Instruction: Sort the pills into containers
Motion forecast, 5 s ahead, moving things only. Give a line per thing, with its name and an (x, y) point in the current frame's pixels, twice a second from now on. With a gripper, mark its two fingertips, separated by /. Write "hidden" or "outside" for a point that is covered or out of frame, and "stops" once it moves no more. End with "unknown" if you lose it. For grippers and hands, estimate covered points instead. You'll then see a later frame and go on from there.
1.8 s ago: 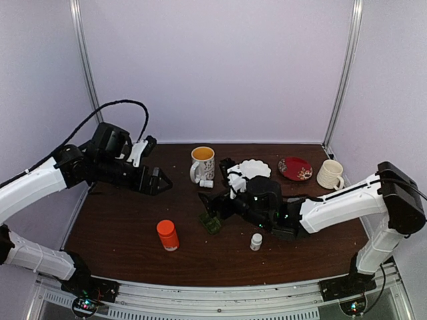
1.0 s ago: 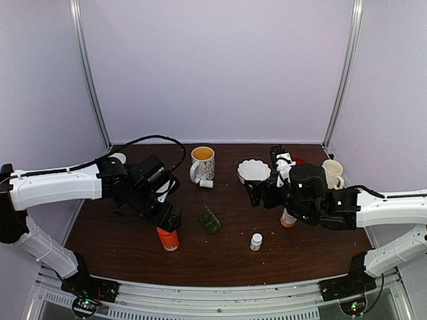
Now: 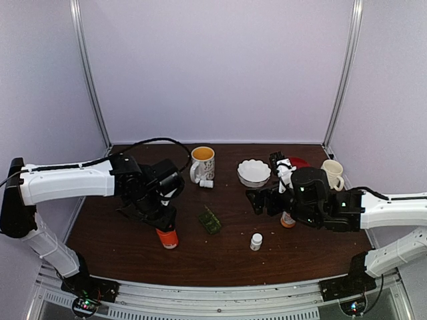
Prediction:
orange pill bottle: (167, 235) (187, 209) (202, 199) (211, 189) (210, 181) (210, 172) (211, 168) (213, 175) (214, 178) (204, 179) (195, 179)
orange bottle cap: (165, 225) (177, 197) (188, 186) (193, 176) (189, 169) (185, 161) (186, 157) (190, 166) (188, 171) (178, 172) (169, 172)
robot's left gripper: (159, 222)/(171, 227) (174, 196)/(187, 201) (195, 184)/(201, 190) (185, 163)/(188, 169) (187, 157)/(188, 161) (186, 156)/(185, 158) (188, 156)/(189, 152) (182, 148)/(187, 145) (158, 147)/(151, 191) (171, 144)/(164, 192) (174, 152)/(168, 190)
robot's right gripper: (247, 192)/(273, 184) (227, 205)/(246, 191) (218, 204)/(224, 181) (224, 198)/(227, 176) (223, 184)/(224, 170) (219, 182)/(220, 172) (217, 181)/(225, 163) (218, 187)/(226, 171) (223, 187)/(226, 176) (214, 184)/(214, 176) (207, 183)/(208, 176)

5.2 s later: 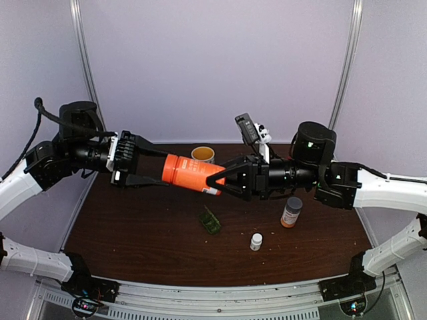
orange pill bottle: (196, 176) (203, 164) (212, 155) (219, 162) (227, 165) (243, 148) (231, 144) (212, 158) (205, 169) stops
orange bottle cap: (169, 169) (176, 155) (186, 145) (195, 152) (204, 152) (220, 129) (207, 126) (186, 145) (179, 159) stops
robot's left gripper: (174, 158)/(170, 181) (177, 151)/(172, 172) (188, 146)/(187, 146) (193, 157)/(195, 143) (160, 126)/(157, 151) (171, 100)/(159, 150) (178, 96)/(163, 152) (187, 109)/(178, 162) (185, 137)/(172, 181) (186, 145)/(175, 182) (185, 149)/(176, 178)
robot's right gripper: (208, 180)/(208, 173) (211, 173)/(212, 164) (219, 165)/(227, 147) (223, 176)/(234, 155) (231, 176)/(239, 163) (259, 156)/(249, 145) (251, 152)/(241, 141) (223, 165)/(219, 157) (218, 176)/(216, 167) stops

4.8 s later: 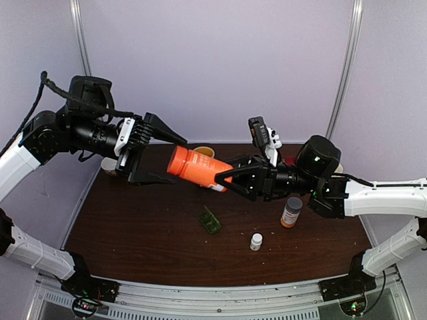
orange pill bottle: (203, 170) (203, 171) (204, 165) (205, 168) (209, 172) (219, 171) (228, 169) (225, 185) (227, 195) (235, 194) (252, 186)
orange bottle cap: (177, 161) (177, 161) (178, 153) (178, 156) (177, 164) (168, 184) (158, 204) (162, 223) (164, 230) stops
robot's left gripper: (186, 144)/(175, 183) (184, 149)/(177, 177) (179, 150)/(178, 162) (181, 158)/(183, 148) (173, 159)/(176, 144) (160, 155)/(166, 146) (151, 202)/(164, 205) (155, 222)/(169, 226) (158, 226)/(172, 230) (164, 207)/(183, 218) (191, 201)/(193, 218)
robot's right gripper: (216, 177)/(213, 169) (216, 177)/(212, 169) (212, 178)/(216, 161) (209, 181)/(220, 159) (216, 188)/(228, 167) (222, 190)/(234, 171) (234, 183)/(242, 169) (233, 195)/(240, 184) (229, 206)/(236, 195) (240, 206)/(247, 195) (256, 196)/(263, 186)

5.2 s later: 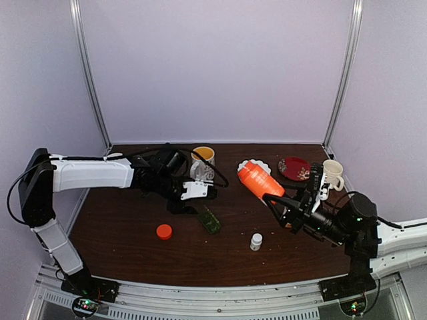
orange pill bottle: (260, 182) (275, 176) (279, 175) (283, 174) (283, 174) (283, 174) (275, 179) (265, 187) (267, 186) (272, 183) (275, 182)
green pill organizer: (210, 221) (210, 221) (210, 221) (210, 221) (211, 220) (213, 219) (204, 214) (192, 206) stops
robot's left gripper: (199, 197)/(196, 214) (209, 195)/(202, 210) (211, 202)/(203, 215) (211, 205)/(206, 214) (211, 206)/(208, 210) (208, 209)/(208, 210) (192, 201)/(193, 204) (184, 221)/(190, 225) (169, 182)/(191, 193) (184, 187)/(201, 196) (189, 195)/(202, 203)
robot's right gripper: (265, 195)/(272, 185) (281, 190)/(288, 179) (284, 191)/(291, 180) (286, 189)/(293, 179) (287, 189)/(294, 179) (286, 189)/(294, 179) (277, 195)/(285, 185) (268, 200)/(276, 191) (270, 199)/(277, 190) (279, 195)/(286, 186) (280, 196)/(286, 186)

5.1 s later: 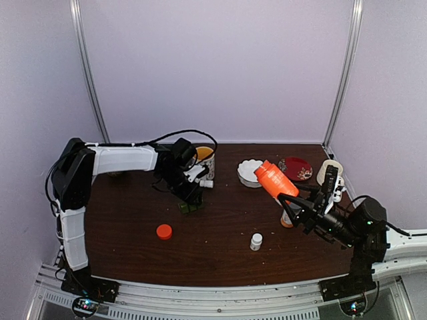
green pill organizer: (191, 206) (191, 210) (192, 217) (194, 219) (195, 219) (197, 219) (197, 219) (197, 219) (198, 220) (200, 222) (204, 224)
robot's left gripper: (190, 198)/(200, 205) (194, 208)/(203, 215) (197, 215)/(203, 219) (199, 208)/(205, 212) (198, 215)/(209, 224) (202, 218)/(212, 226) (204, 215)/(216, 223) (203, 213)/(216, 222) (199, 214)/(206, 219) (206, 222)/(210, 224) (209, 226)/(215, 230)

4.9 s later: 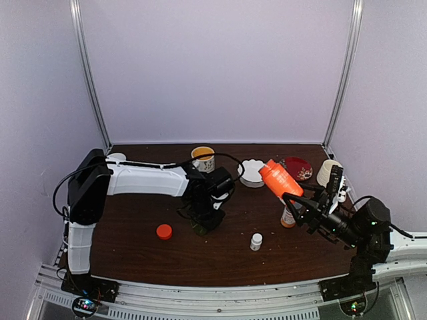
orange pill bottle: (280, 181) (280, 181) (280, 181) (280, 182) (280, 182) (279, 183) (263, 194) (235, 213) (222, 220) (216, 225) (212, 228)
green pill organizer: (204, 224) (208, 225) (208, 224) (208, 224) (208, 224) (206, 223) (199, 223) (189, 226) (189, 226) stops
robot's left gripper: (209, 225)/(214, 228) (216, 219)/(227, 226) (201, 204)/(215, 213) (199, 203)/(212, 212) (201, 210)/(212, 218) (204, 212)/(207, 214) (196, 212)/(197, 212) (187, 216)/(188, 217) (186, 219)/(187, 219) (185, 214)/(188, 215) (180, 213)/(191, 219)
robot's right gripper: (284, 196)/(291, 186) (284, 196)/(290, 187) (284, 196)/(290, 186) (284, 197)/(290, 187) (284, 197)/(290, 187) (284, 197)/(290, 187) (266, 208)/(273, 198) (237, 224)/(243, 214) (224, 234)/(230, 226) (220, 232)/(226, 225) (217, 232)/(224, 226)

